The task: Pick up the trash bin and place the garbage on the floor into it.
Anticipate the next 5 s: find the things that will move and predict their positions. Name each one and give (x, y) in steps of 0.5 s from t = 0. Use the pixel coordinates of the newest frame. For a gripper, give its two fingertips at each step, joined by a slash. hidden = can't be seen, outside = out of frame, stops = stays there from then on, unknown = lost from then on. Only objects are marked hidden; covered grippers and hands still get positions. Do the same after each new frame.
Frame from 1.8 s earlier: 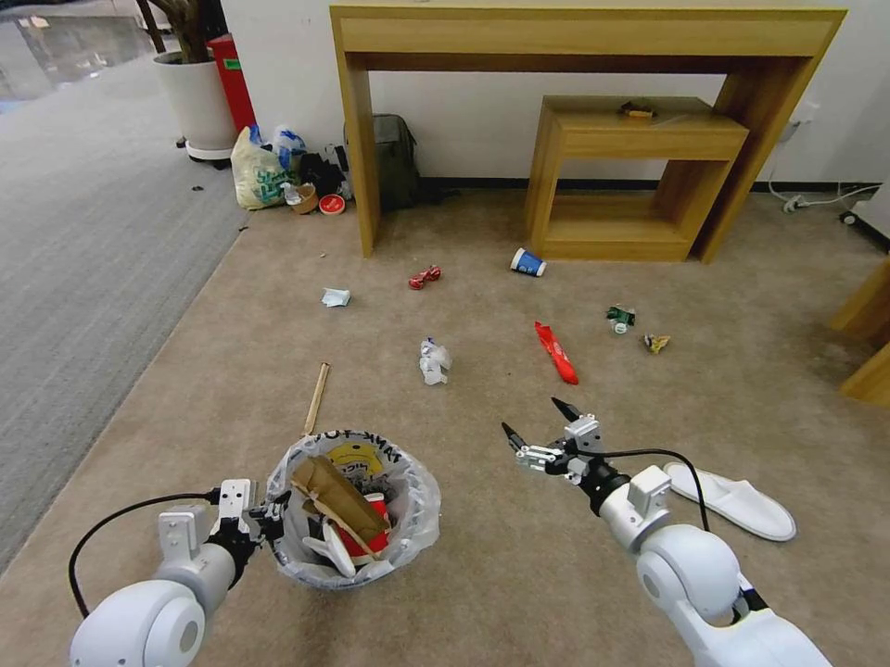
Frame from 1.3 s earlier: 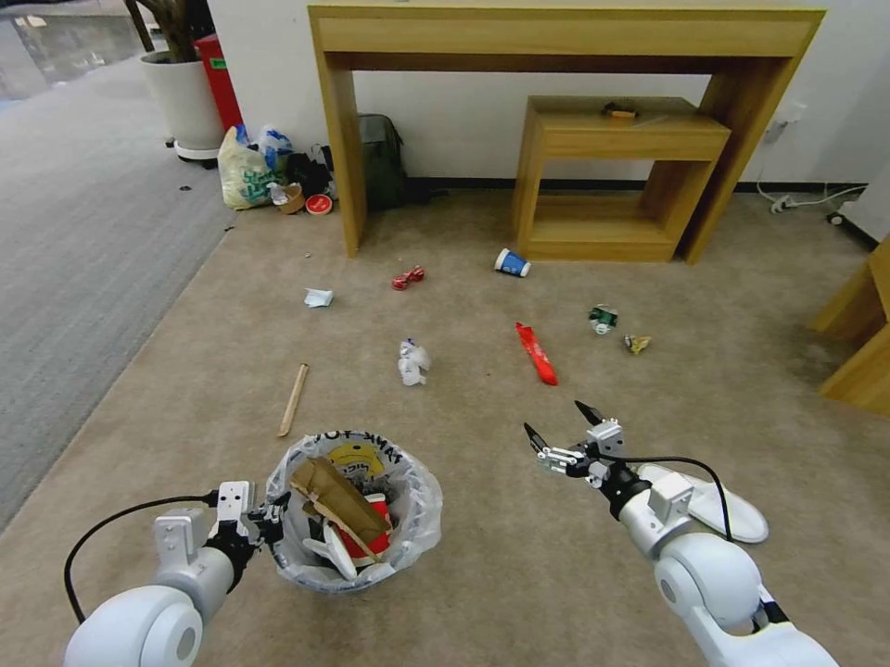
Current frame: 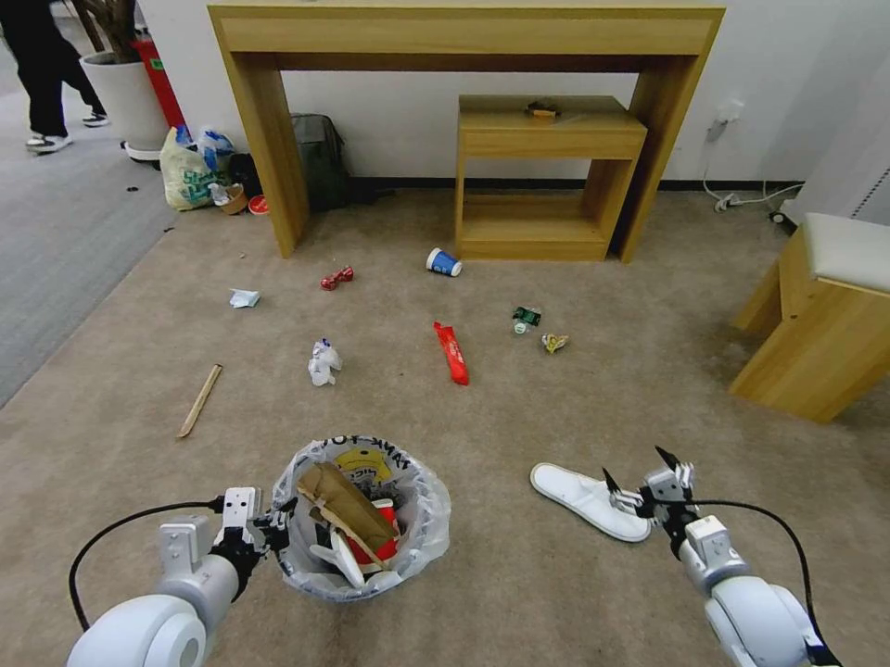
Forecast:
white slipper: (594, 502) (597, 503) (597, 503) (597, 503) (597, 501) (595, 499) (596, 499) (597, 498) (599, 495) (609, 489) (626, 474)
robot's right gripper: (659, 451)/(606, 472) (647, 498)/(609, 531) (622, 489)/(586, 520) (613, 485)/(578, 514) (621, 484)/(585, 512) (610, 485)/(585, 505) (608, 488)/(577, 511) (607, 489)/(574, 513) (614, 482)/(581, 505) (606, 488)/(593, 497) (612, 478)/(612, 478)

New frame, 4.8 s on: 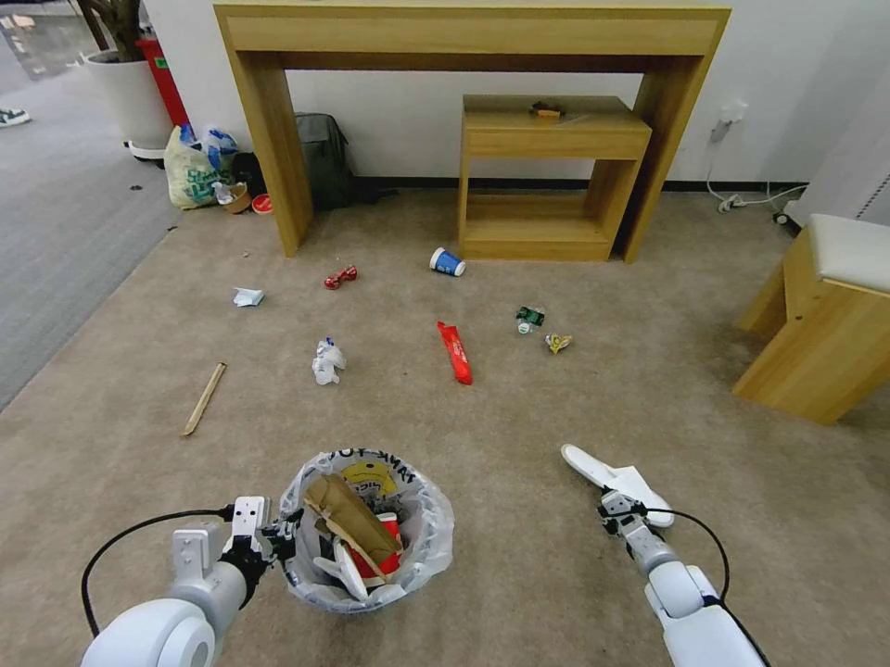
trash bin with plastic liner: (366, 531) (366, 531) (364, 527) (373, 522) (377, 520) (378, 521) (374, 520) (366, 517) (352, 517) (345, 519) (343, 521)
white slipper: (620, 485) (636, 457) (588, 357) (425, 380) (352, 417) (355, 435) (364, 513) (356, 511) (342, 512) (334, 514) (332, 516)
robot's left gripper: (301, 514)/(301, 514) (300, 513)/(301, 513) (300, 510)/(300, 510) (312, 509)/(312, 509) (314, 507)/(314, 507) (314, 507)/(314, 507) (310, 505)/(310, 505) (302, 504)/(302, 504) (286, 506)/(286, 506) (277, 509)/(277, 509) (278, 512)/(278, 512)
robot's right gripper: (606, 488)/(604, 489) (623, 458)/(623, 458) (586, 366)/(586, 366) (415, 370)/(415, 370) (367, 431)/(367, 431) (366, 446)/(366, 446) (380, 444)/(361, 466) (459, 383)/(414, 419) (558, 383)/(504, 402) (619, 393)/(563, 404) (643, 397)/(585, 408)

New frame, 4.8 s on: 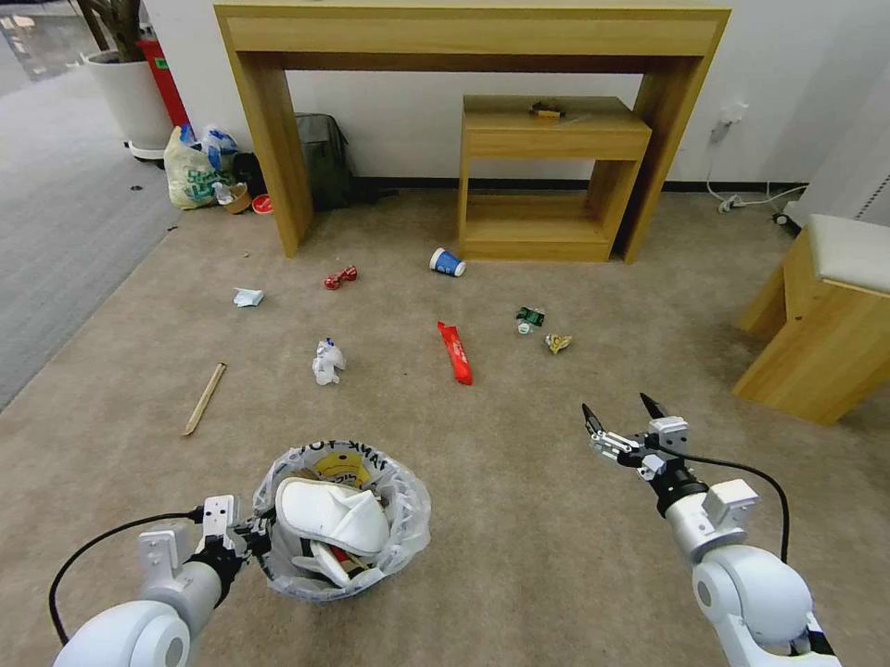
long wooden stick: (204, 399) (207, 409) (216, 418) (260, 425) (308, 434) (346, 450) (377, 470) (407, 491) (423, 496) (438, 502) (451, 507)
crumpled white wrapper: (327, 363) (331, 370) (343, 378) (386, 384) (434, 392) (474, 404) (507, 422) (540, 439) (556, 445) (572, 450) (585, 454)
robot's right gripper: (642, 397)/(583, 407) (640, 396)/(581, 408) (625, 396)/(567, 410) (616, 398)/(559, 411) (611, 396)/(554, 409) (604, 393)/(547, 407) (603, 394)/(547, 408) (598, 396)/(542, 410) (584, 415)/(532, 426) (555, 435)/(512, 451) (499, 467)/(470, 501)

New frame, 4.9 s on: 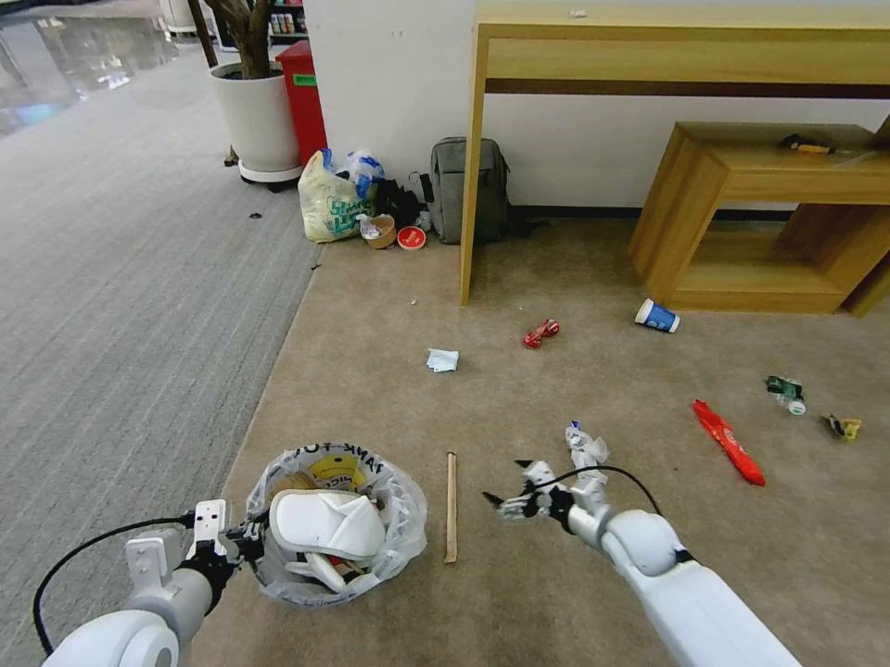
robot's right gripper: (509, 464)/(479, 498) (484, 476)/(455, 506) (475, 472)/(445, 500) (472, 471)/(441, 497) (471, 474)/(441, 501) (462, 478)/(443, 496) (454, 487)/(451, 490) (456, 479)/(456, 479) (466, 471)/(466, 471) (460, 478)/(444, 488) (468, 476)/(433, 495)

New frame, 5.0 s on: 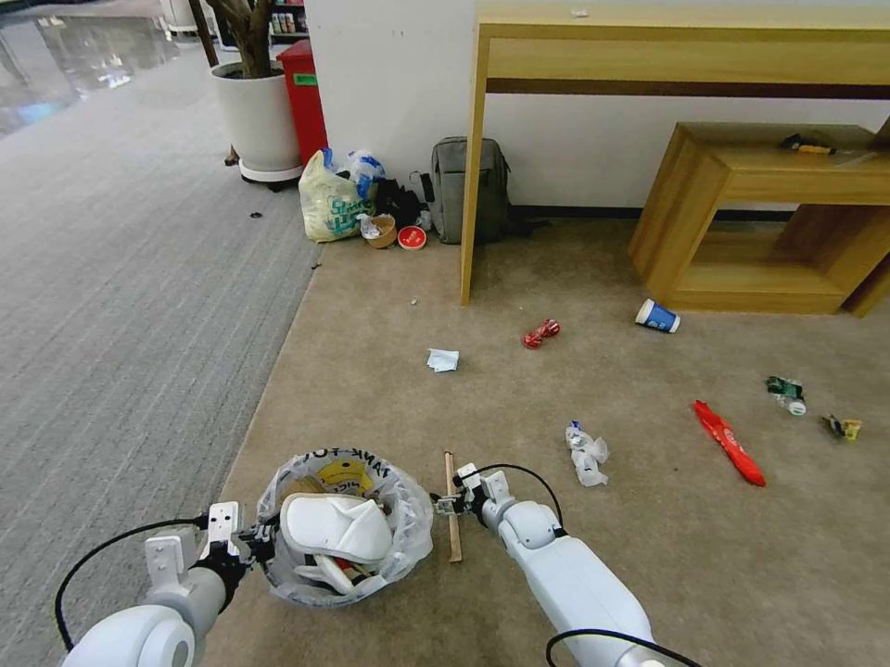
long wooden stick: (453, 507) (453, 507) (452, 507) (456, 507) (474, 478) (451, 410) (395, 329) (331, 406) (341, 431) (338, 459) (335, 481)
robot's left gripper: (280, 518)/(280, 518) (283, 518)/(284, 518) (283, 515)/(283, 515) (282, 516)/(282, 516) (280, 512)/(281, 511) (279, 509)/(279, 509) (293, 504)/(294, 504) stops
robot's right gripper: (468, 476)/(433, 495) (462, 482)/(430, 498) (459, 484)/(433, 497) (450, 491)/(444, 494) (463, 466)/(463, 466) (460, 366)/(460, 366) (371, 316)/(371, 317) (314, 401)/(314, 401) (324, 421)/(324, 422) (334, 426)/(329, 434) (356, 414)/(329, 453)

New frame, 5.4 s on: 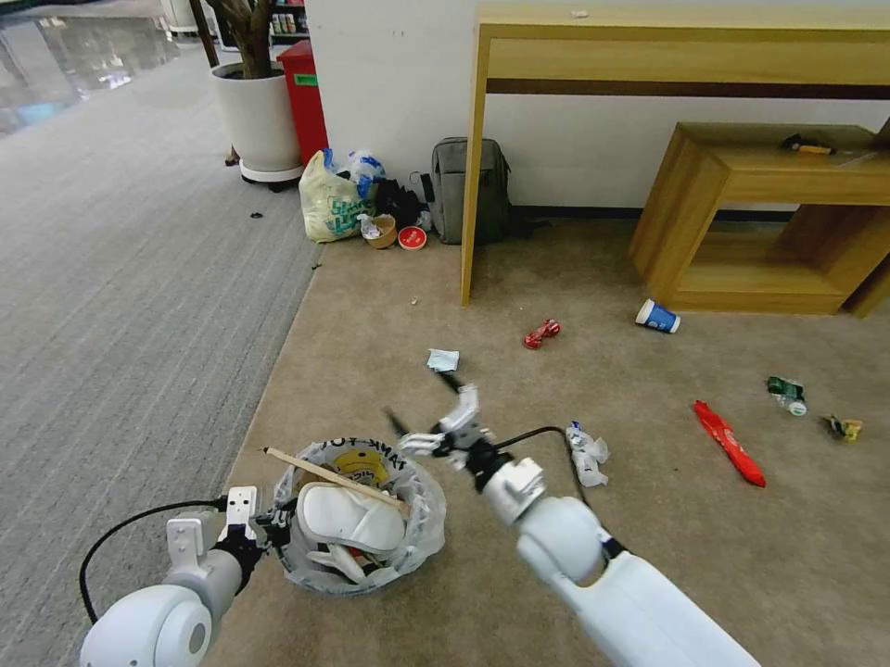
trash bin with plastic liner: (360, 517) (363, 518) (363, 522) (363, 527) (363, 529) (363, 530) (364, 532) (367, 535) (367, 536) (367, 530) (366, 518)
white slipper: (350, 518) (353, 521) (353, 525) (353, 529) (353, 531) (353, 532) (356, 535) (357, 536) (357, 537) (357, 532) (356, 521)
long wooden stick: (337, 479) (339, 481) (339, 484) (341, 488) (342, 490) (343, 493) (348, 496) (349, 497) (350, 498) (349, 493) (348, 482)
crumpled white wrapper: (585, 454) (585, 454) (567, 456) (520, 454) (497, 454) (475, 454) (470, 454) (468, 454) (467, 448) (464, 417) (458, 365)
robot's left gripper: (295, 503)/(295, 503) (298, 506)/(298, 506) (298, 509)/(298, 509) (298, 512)/(298, 512) (297, 512)/(298, 512) (298, 516)/(298, 516) (300, 519)/(300, 519) (301, 519)/(301, 519) (303, 523)/(303, 523) (300, 515)/(301, 515) (304, 503)/(304, 503)
robot's right gripper: (406, 379)/(358, 426) (522, 362)/(469, 386) (546, 363)/(494, 384) (556, 372)/(504, 393) (555, 406)/(511, 426) (514, 441)/(482, 463) (497, 431)/(464, 449) (483, 446)/(457, 459) (473, 450)/(466, 454) (484, 421)/(483, 421) (448, 370)/(448, 370)

